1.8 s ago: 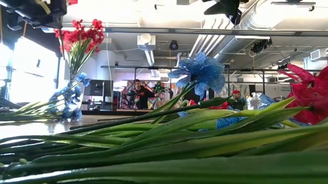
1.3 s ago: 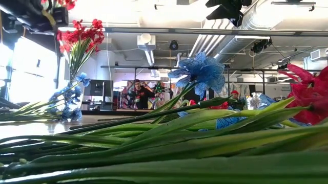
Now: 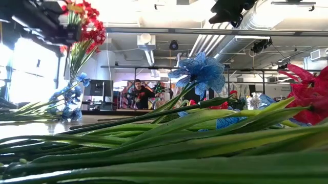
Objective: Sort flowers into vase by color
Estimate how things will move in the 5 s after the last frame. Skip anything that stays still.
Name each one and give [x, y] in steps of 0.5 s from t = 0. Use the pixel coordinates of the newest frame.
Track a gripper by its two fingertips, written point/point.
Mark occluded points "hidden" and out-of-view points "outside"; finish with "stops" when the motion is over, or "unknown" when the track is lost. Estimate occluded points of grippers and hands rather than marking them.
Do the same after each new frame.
red flower bunch: [76, 33] [77, 38] [78, 40] [74, 44] [69, 47] [65, 49] stops
robot's left gripper: [71, 45]/[71, 45] [74, 49]/[74, 49] [76, 56]/[77, 56] [68, 59]/[76, 59] [65, 42]/[73, 38] [67, 25]/[74, 19] [68, 7]/[73, 0] outside outside [56, 40]/[59, 35] [26, 83]/[37, 82]
robot's right gripper: [211, 15]/[210, 24] [215, 18]/[214, 27] [215, 19]/[214, 28] [212, 20]/[213, 29] [221, 48]/[229, 55] [223, 73]/[235, 80] [226, 67]/[237, 76] [235, 71]/[245, 78] [237, 72]/[247, 80] [241, 74]/[251, 81] [243, 76]/[252, 82]

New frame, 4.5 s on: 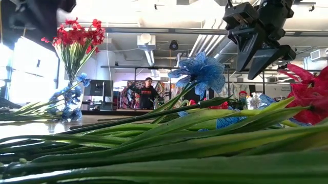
blue flower bunch: [47, 105] [47, 105] [49, 106] [61, 105] [113, 29] [145, 8] [161, 11] [176, 22] [197, 37] [228, 41] [237, 48]
robot's left gripper: [56, 40]/[59, 35] [26, 83]/[37, 82] [15, 107]/[29, 108] [28, 119]/[32, 120] [118, 38]/[119, 37] outside [171, 5]/[171, 4] [175, 20]/[176, 15] [162, 54]/[165, 47] [152, 67]/[156, 62] [148, 72]/[152, 67]
robot's right gripper: [241, 74]/[251, 81] [243, 76]/[252, 82] [247, 76]/[255, 82] [258, 73]/[267, 80] [203, 10]/[205, 28] outside/[173, 7] outside/[168, 2] [171, 20]/[171, 20] [205, 40]/[205, 40] [237, 35]/[237, 35] [251, 39]/[251, 39]

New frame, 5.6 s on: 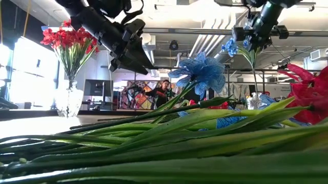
blue flower bunch: [247, 55] [247, 66] [249, 70] stops
blue flower bunch: [167, 125] [167, 125] [167, 125] [167, 125] [167, 125] [167, 125] [172, 124] [184, 124] [194, 57] hidden hidden
red flower bunch: [215, 130] [215, 130] [215, 130] [215, 130] [215, 130] [215, 130] [218, 130] [225, 132] [215, 124] [199, 122] [193, 124]
robot's left gripper: [148, 73]/[152, 69] [147, 74]/[152, 69] [149, 72]/[152, 66] [149, 72]/[150, 64] [76, 55]/[65, 37] outside outside outside [137, 45]/[137, 45] outside outside
robot's right gripper: [250, 51]/[250, 51] [246, 52]/[254, 52] [240, 29]/[250, 33] [225, 20]/[231, 29] [222, 26]/[229, 36] [215, 33]/[224, 45] [229, 31]/[239, 46] [252, 18]/[263, 37] outside outside outside

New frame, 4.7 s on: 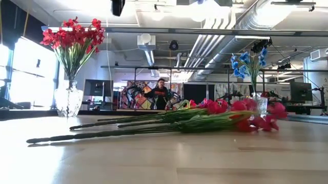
blue flower bunch: hidden hidden hidden hidden [225, 10] [239, 31] [249, 45] [249, 49] [249, 52] [252, 49] [265, 49]
robot's left gripper: outside outside outside outside [155, 21]/[159, 11] [156, 33]/[160, 25] [157, 39]/[162, 32] [157, 42]/[162, 35] [157, 42]/[162, 35] [150, 45]/[155, 37] [147, 39]/[152, 30]
robot's right gripper: outside outside outside outside [225, 20]/[225, 20] [240, 50]/[240, 50] [247, 54]/[247, 54] [247, 58]/[247, 58] [244, 63]/[250, 62] [246, 54]/[258, 54] [252, 41]/[264, 43]

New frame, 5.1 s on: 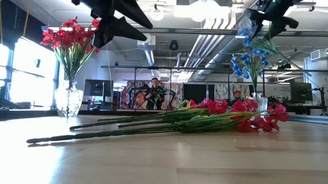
blue flower bunch: [266, 49] [254, 55] [254, 85] [259, 106] [260, 107] [260, 107] [258, 96] [254, 60] [243, 31] [226, 22] [221, 22]
robot's left gripper: [147, 38]/[152, 29] [145, 34]/[150, 24] [148, 39]/[154, 31] [149, 47]/[155, 41] [154, 50]/[159, 43] [156, 55]/[159, 49] [156, 55]/[159, 48] [167, 37]/[169, 31] [174, 29]/[174, 28] [173, 43]/[172, 45] [165, 52]/[165, 52]
robot's right gripper: [250, 41]/[262, 43] [246, 34]/[254, 42] [223, 23]/[232, 37] [244, 62]/[253, 68] [231, 99]/[244, 100] [237, 120]/[249, 122] [251, 120]/[252, 120] [243, 70]/[243, 70] [232, 35]/[232, 35] [222, 22]/[222, 22] [206, 16]/[207, 23]

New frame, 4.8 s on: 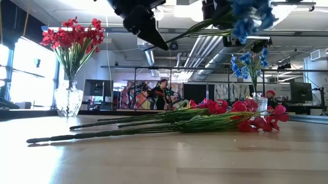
blue flower bunch: [251, 71] [251, 71] [251, 71] [251, 71] [251, 71] [251, 71] [250, 71] [249, 72] [251, 72] [262, 73] [265, 74]
blue flower bunch: [223, 23] [216, 20] hidden hidden [231, 5] [242, 21] [251, 43] [251, 52] [252, 57] [251, 64] [253, 65]
robot's left gripper: [168, 49]/[168, 49] [170, 48]/[170, 48] [184, 30]/[184, 30] outside outside [182, 32]/[184, 27] [181, 35]/[183, 30] [174, 44]/[176, 40] [172, 48]/[174, 45] [169, 52]/[172, 48] [156, 72]/[159, 68]
robot's right gripper: [215, 23]/[215, 25] [200, 2]/[202, 12] outside outside outside [245, 45]/[245, 45] [256, 62]/[256, 62] [253, 59]/[253, 59] [255, 71]/[256, 71] [244, 65]/[255, 66] [230, 28]/[240, 33]

